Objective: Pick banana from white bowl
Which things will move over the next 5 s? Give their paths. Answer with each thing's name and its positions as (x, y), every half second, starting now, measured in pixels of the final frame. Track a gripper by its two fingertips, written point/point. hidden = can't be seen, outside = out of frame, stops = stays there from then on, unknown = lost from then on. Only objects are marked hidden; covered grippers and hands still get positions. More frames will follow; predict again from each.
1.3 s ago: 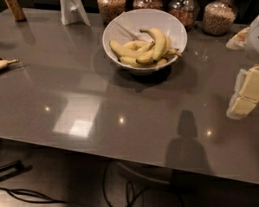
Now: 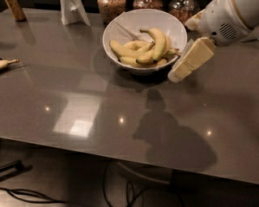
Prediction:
robot gripper with beige fingers: (172, 79)/(187, 25) (168, 72)/(187, 20) (156, 54)/(178, 11) (145, 36)/(170, 6) (142, 31)/(169, 8) (142, 29)/(169, 14) (148, 32)/(170, 21) (151, 37)/(171, 27) (153, 41)/(171, 32) (154, 44)/(170, 36) (155, 44)/(168, 38)

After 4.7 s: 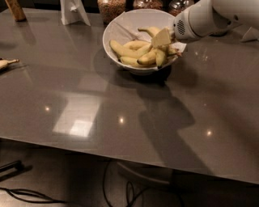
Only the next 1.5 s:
curved yellow banana: (159, 43) (162, 42) (164, 37) (164, 33)
robot gripper with beige fingers: (154, 45)/(170, 38) (158, 44)/(170, 38) (161, 40)/(171, 34) (161, 36)/(171, 30)

